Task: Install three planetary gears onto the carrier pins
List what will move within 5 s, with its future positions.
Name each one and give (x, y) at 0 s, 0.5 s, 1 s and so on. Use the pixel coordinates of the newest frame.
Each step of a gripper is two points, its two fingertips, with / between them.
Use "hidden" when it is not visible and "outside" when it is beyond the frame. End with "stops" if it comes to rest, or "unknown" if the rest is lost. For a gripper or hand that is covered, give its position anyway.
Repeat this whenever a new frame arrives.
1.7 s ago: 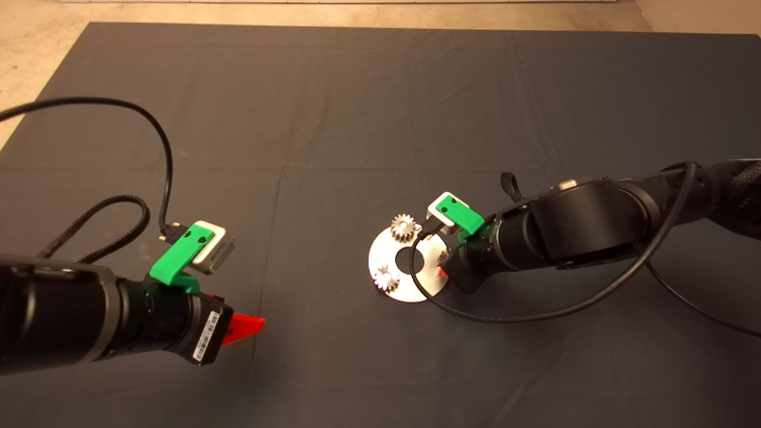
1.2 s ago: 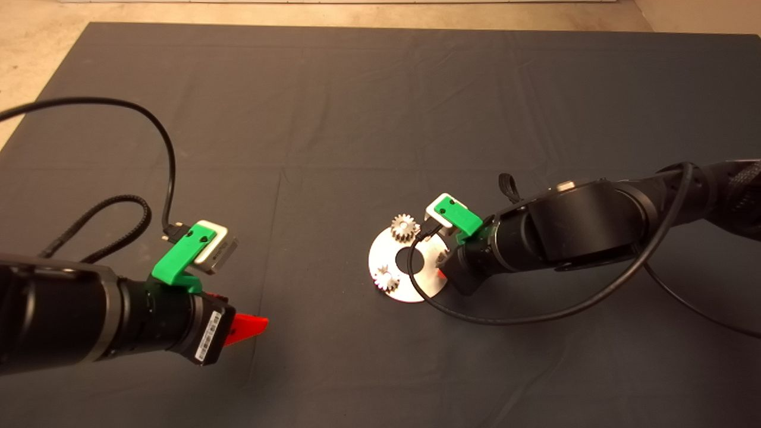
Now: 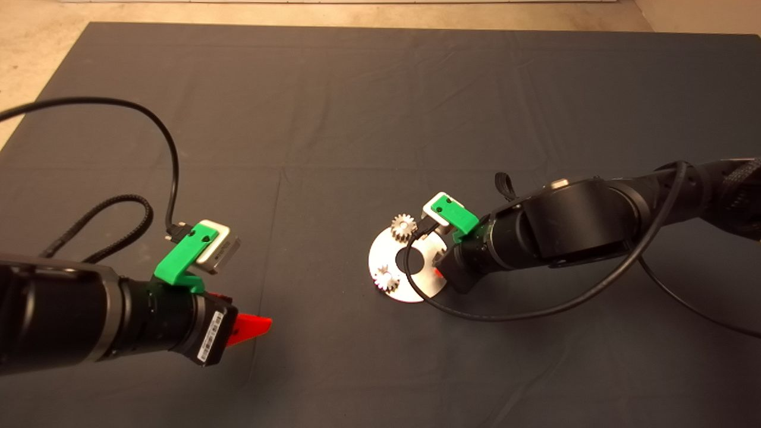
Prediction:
robot's left gripper: (230, 307)/(262, 323) (230, 307)/(262, 323) (230, 307)/(262, 323) (230, 307)/(262, 323) (230, 307)/(262, 323) (230, 307)/(262, 323) (230, 307)/(262, 323) (230, 307)/(262, 323) (230, 307)/(262, 323) (228, 307)/(260, 323) (208, 320)/(242, 333)
robot's right gripper: (440, 264)/(453, 252) (440, 263)/(452, 252) (439, 265)/(452, 253) (439, 265)/(452, 253) (439, 265)/(452, 253) (439, 265)/(452, 253) (438, 265)/(453, 252) (440, 266)/(455, 252) (440, 269)/(455, 255) (522, 221)/(543, 210) (685, 269)/(716, 267)

